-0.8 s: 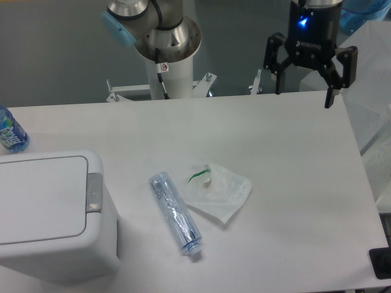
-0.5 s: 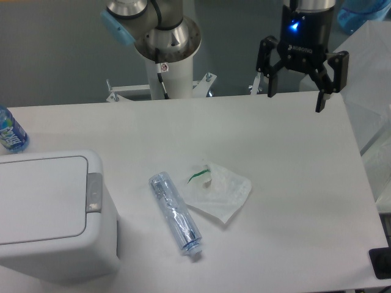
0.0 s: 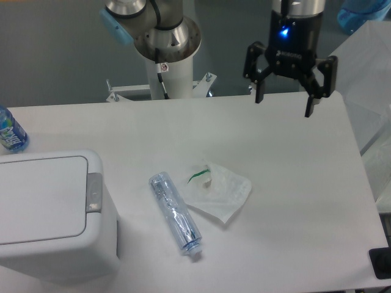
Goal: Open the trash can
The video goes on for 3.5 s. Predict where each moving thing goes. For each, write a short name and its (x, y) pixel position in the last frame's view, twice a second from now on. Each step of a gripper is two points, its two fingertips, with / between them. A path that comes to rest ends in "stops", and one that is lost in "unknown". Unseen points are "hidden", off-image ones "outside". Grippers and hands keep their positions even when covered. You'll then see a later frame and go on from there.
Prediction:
gripper: (313, 111)/(267, 99) (269, 132)/(219, 124) (195, 168)/(144, 162) (158, 186)/(107, 184) (156, 193)/(106, 192) (152, 197)/(103, 196) stops

